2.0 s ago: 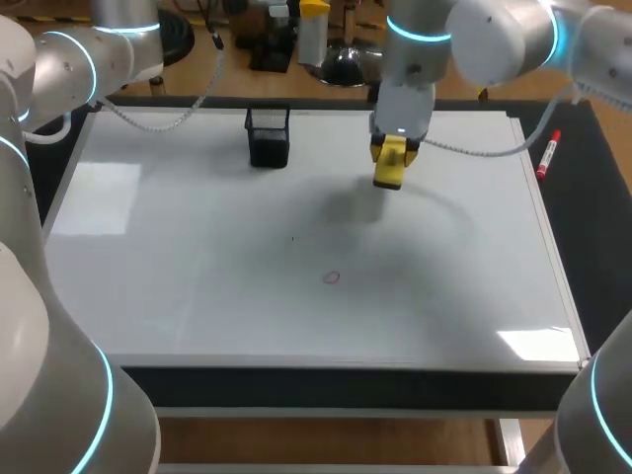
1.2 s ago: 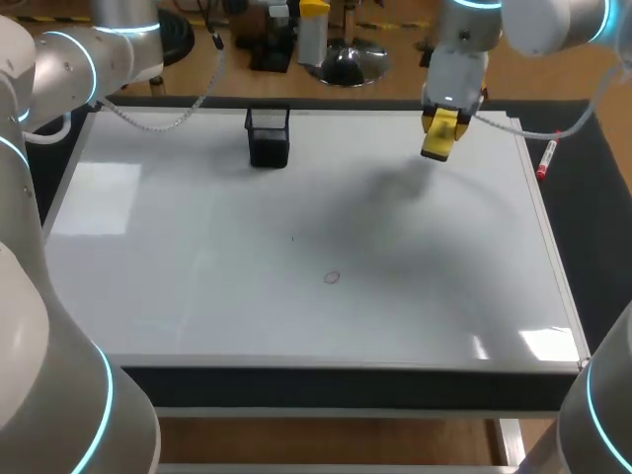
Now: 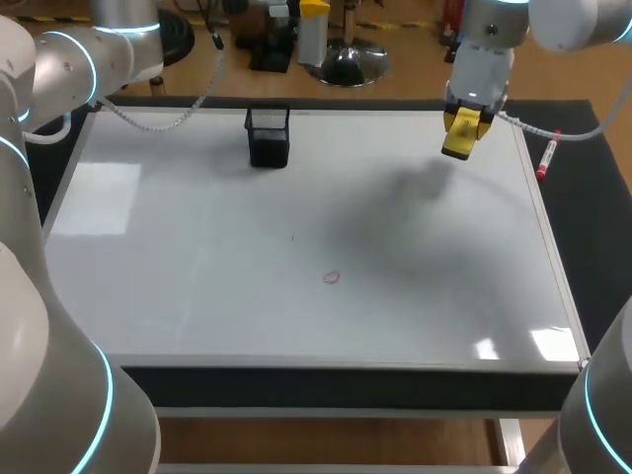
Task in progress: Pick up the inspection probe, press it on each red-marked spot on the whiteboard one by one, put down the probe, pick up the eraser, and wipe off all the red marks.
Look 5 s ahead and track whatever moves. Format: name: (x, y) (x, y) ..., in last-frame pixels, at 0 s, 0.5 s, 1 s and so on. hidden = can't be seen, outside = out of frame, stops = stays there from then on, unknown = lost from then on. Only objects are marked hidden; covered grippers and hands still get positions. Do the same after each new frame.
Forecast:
grey inspection probe: (314, 18) (321, 24) (340, 35) (351, 49) (362, 72) (372, 107) (385, 149) (375, 170) (367, 192) (347, 197) (341, 196)
robot's left gripper: outside outside (355, 8) (367, 22) (378, 49) (387, 86) (401, 132) (393, 152) (385, 172) (356, 172) (356, 179)

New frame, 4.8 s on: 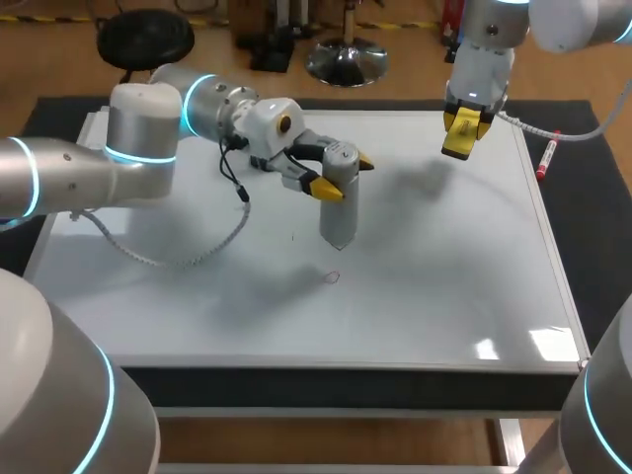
grey inspection probe: (340, 196) (343, 198) (344, 200) (342, 219) (338, 232) (334, 237) (333, 237) (335, 240) (335, 242) stops
robot's left gripper: (354, 175) (357, 178) (358, 182) (357, 208) (351, 216) (349, 222) (349, 222) (350, 224) (350, 227) (353, 230) (352, 232)

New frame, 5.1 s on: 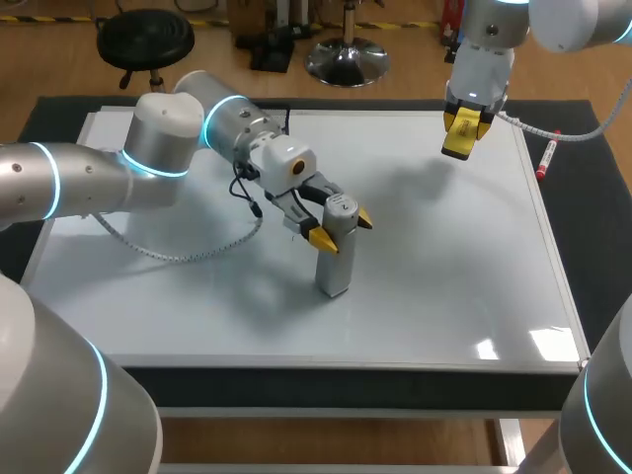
grey inspection probe: (337, 246) (335, 247) (334, 248) (312, 242) (265, 225) (241, 218) (217, 210) (190, 194) (160, 173) (130, 151) (139, 138)
robot's left gripper: (352, 233) (350, 236) (349, 236) (324, 230) (276, 213) (236, 197) (236, 197) (177, 182) (155, 160) (137, 138) (145, 126)

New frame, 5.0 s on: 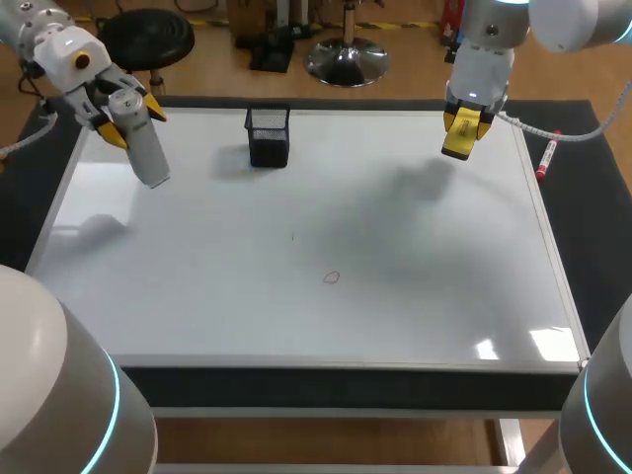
yellow whiteboard eraser: (461, 133) (461, 133) (467, 136) (482, 143) (492, 179) (482, 224) (472, 243) (463, 256) (455, 266) (433, 280) (384, 289)
robot's right gripper: (465, 130) (465, 130) (465, 130) (480, 137) (496, 174) (481, 218) (465, 249) (456, 257) (458, 256) (435, 272) (380, 283)

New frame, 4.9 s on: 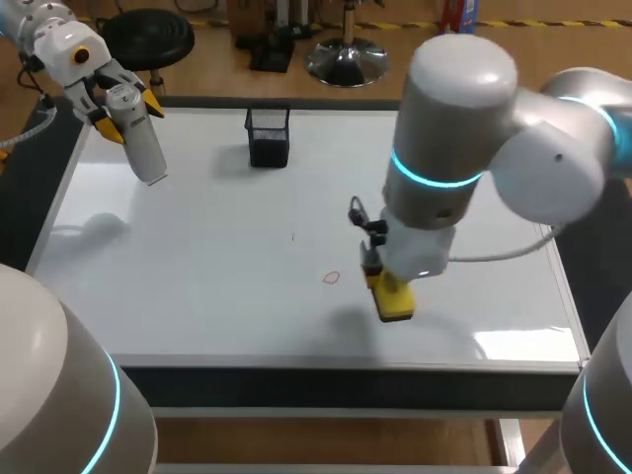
yellow whiteboard eraser: (389, 289) (366, 289) (343, 289) (320, 289) (341, 279) (361, 271) (366, 257) (357, 229) (354, 226) (344, 209) (335, 175)
robot's right gripper: (390, 279) (343, 297) (317, 284) (318, 281) (339, 273) (360, 266) (366, 253) (355, 222) (355, 223) (339, 203) (332, 162)

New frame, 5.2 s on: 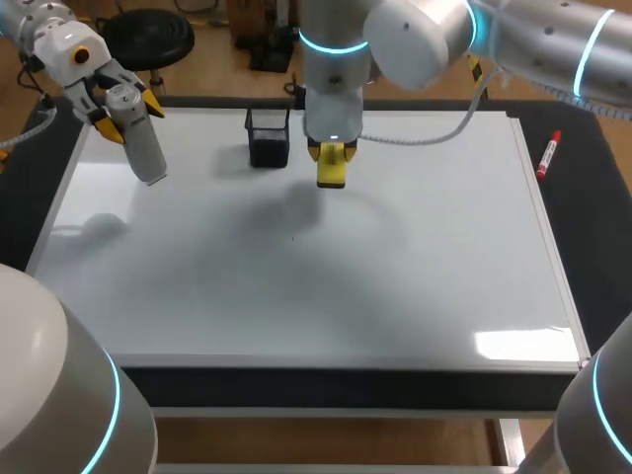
yellow whiteboard eraser: (332, 162) (349, 152) (349, 157) (345, 154) stops
robot's right gripper: (332, 156) (349, 147) (348, 151) (344, 148) (341, 146) (343, 147) (344, 147) (358, 141) (377, 122) (392, 101) (408, 96)

